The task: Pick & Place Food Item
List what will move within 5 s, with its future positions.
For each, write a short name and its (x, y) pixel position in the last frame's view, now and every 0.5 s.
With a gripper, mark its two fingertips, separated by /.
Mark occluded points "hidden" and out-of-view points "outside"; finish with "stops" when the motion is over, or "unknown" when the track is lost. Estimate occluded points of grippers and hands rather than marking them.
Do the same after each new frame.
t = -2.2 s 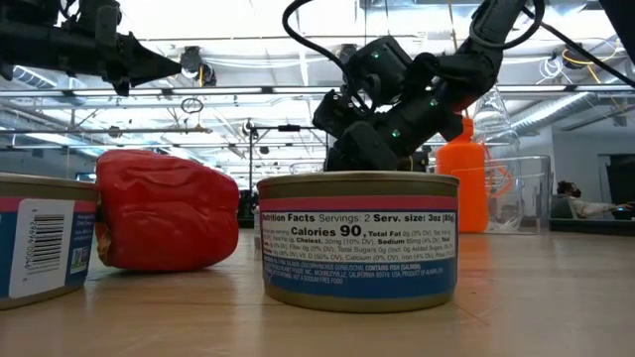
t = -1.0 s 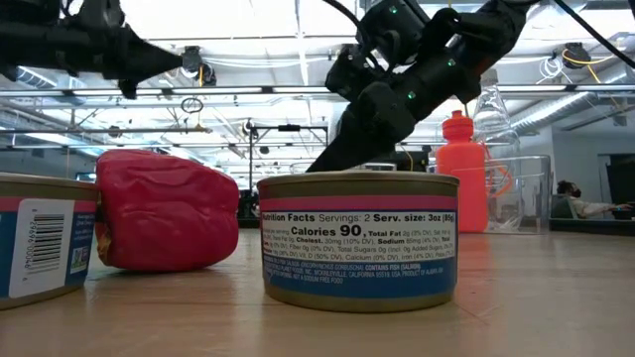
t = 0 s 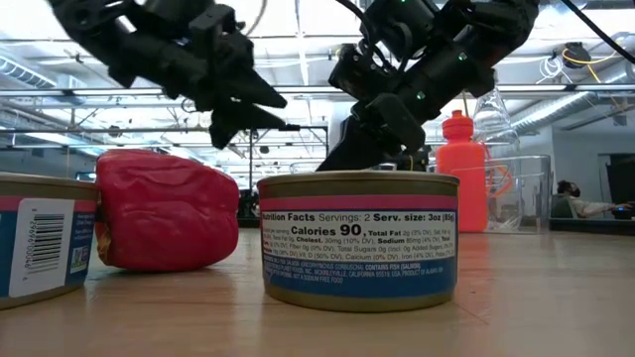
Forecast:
small tin can with silver lid: hidden hidden hidden hidden hidden hidden (300, 196) hidden (279, 232) hidden hidden
robot's left gripper: (288, 126)/(289, 106) (287, 192)/(292, 148) (289, 199)/(293, 158) (281, 190)/(284, 155) (304, 176)/(311, 138) (298, 205)/(305, 155) (304, 201)/(310, 163) (316, 211)/(316, 210) (321, 208)/(321, 207) (327, 150)/(327, 150) (301, 174)/(301, 173)
robot's right gripper: (315, 178)/(315, 178) (309, 169)/(309, 169) (308, 168)/(308, 168) (311, 170)/(311, 170) (309, 162)/(309, 162) (310, 159)/(310, 159) (304, 145)/(304, 145) (305, 147)/(305, 147) (342, 116)/(342, 116) (351, 154)/(350, 155) (348, 148)/(345, 150)

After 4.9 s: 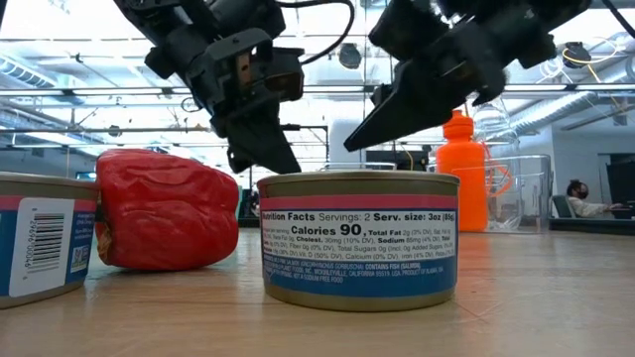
small tin can with silver lid: hidden hidden hidden hidden hidden hidden hidden hidden (314, 162) (234, 83) (142, 136)
robot's left gripper: (302, 173)/(302, 172) (302, 178)/(302, 177) (302, 178)/(302, 177) (301, 178)/(301, 176) (300, 180)/(300, 178) (308, 183)/(314, 163) (324, 244)/(336, 187) (344, 214)/(347, 192) (338, 177)/(338, 153) (236, 93)/(240, 81) (145, 141)/(154, 138)
robot's right gripper: (351, 144)/(347, 146) (335, 205)/(333, 206) (329, 215)/(327, 216) (335, 236)/(335, 236) (333, 200)/(333, 200) (330, 178)/(330, 178) (326, 165)/(326, 165) (324, 162)/(324, 162) (324, 104)/(322, 104) (363, 102)/(360, 103) (368, 111)/(365, 111)

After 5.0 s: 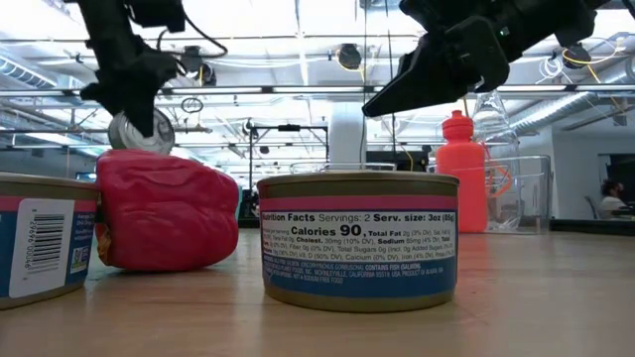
small tin can with silver lid: (142, 136) (155, 167) (172, 163) hidden hidden hidden hidden hidden hidden hidden hidden
robot's left gripper: (145, 141)/(154, 138) (150, 173)/(157, 169) (170, 172)/(175, 163) (145, 196)/(144, 187) (142, 207)/(136, 199) (144, 206)/(135, 193) (150, 188)/(147, 180) (151, 186)/(149, 181) (161, 174)/(157, 162) (141, 196)/(136, 185) (153, 201)/(138, 191)

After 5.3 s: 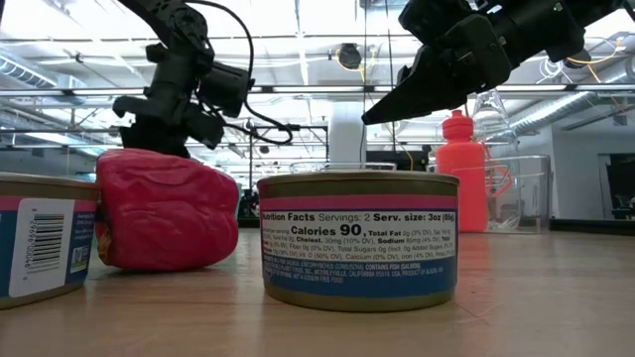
robot's left gripper: (144, 197)/(130, 188) (224, 122)/(223, 121) (199, 24)/(199, 23) (200, 70)/(200, 70) (199, 76)/(199, 75) (200, 74)/(200, 73) (200, 67)/(200, 66) (201, 67)/(200, 66) (200, 68)/(200, 67) (200, 70)/(200, 68) (199, 74)/(199, 73)
robot's right gripper: (367, 117)/(364, 120) (367, 117)/(364, 120) (368, 116)/(365, 119) (359, 103)/(355, 104) (358, 100)/(353, 98) (352, 89)/(348, 87) (363, 27)/(349, 37) (349, 93)/(345, 97) (387, 102)/(372, 98) (381, 135)/(367, 118) (390, 155)/(394, 151)

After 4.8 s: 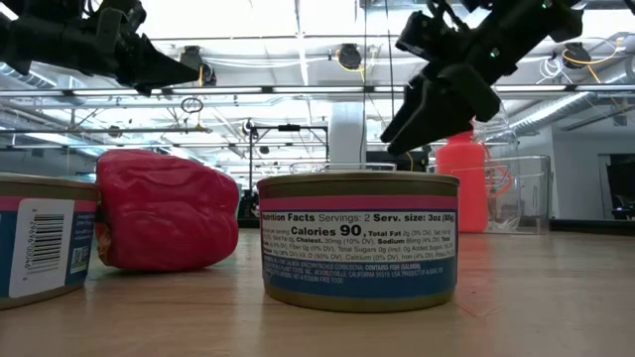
orange fruit: hidden hidden hidden hidden hidden (433, 223) (439, 210) (441, 206) (443, 204) (445, 201) (446, 198)
robot's right gripper: (391, 150)/(383, 140) (398, 170)/(405, 165) (401, 197)/(402, 186) (412, 208)/(391, 200) (403, 211)/(386, 201) (415, 243)/(398, 226) (418, 190)/(397, 185) (458, 214)/(432, 206) (453, 210)/(418, 198) (469, 242)/(435, 225) (458, 240)/(425, 221)

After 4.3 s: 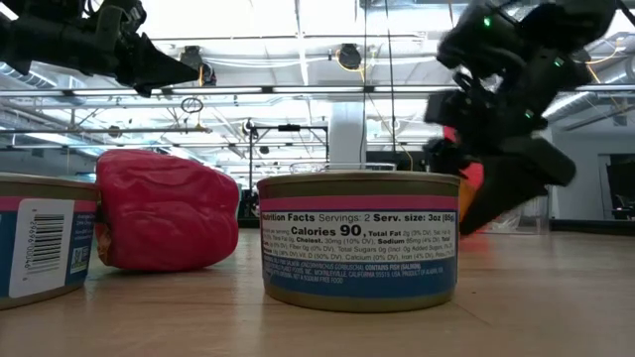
orange fruit: (444, 202) (445, 199) (446, 196) (385, 125) (345, 101) hidden hidden hidden hidden hidden hidden
robot's left gripper: (200, 72)/(199, 71) (200, 71)/(200, 70) (200, 71)/(200, 70) (200, 71)/(200, 70) (200, 70)/(200, 69) (201, 67)/(200, 66) (201, 67)/(200, 66) (200, 68)/(200, 67) (201, 69)/(200, 68) (201, 70)/(201, 69) (183, 63)/(183, 61)
robot's right gripper: (458, 228)/(423, 212) (460, 241)/(427, 222) (449, 231)/(423, 217) (379, 111)/(361, 121) (334, 104)/(344, 105) (352, 193)/(360, 186) (342, 196)/(353, 186) (334, 132)/(347, 131) outside (425, 55)/(424, 56) (435, 64)/(435, 64)

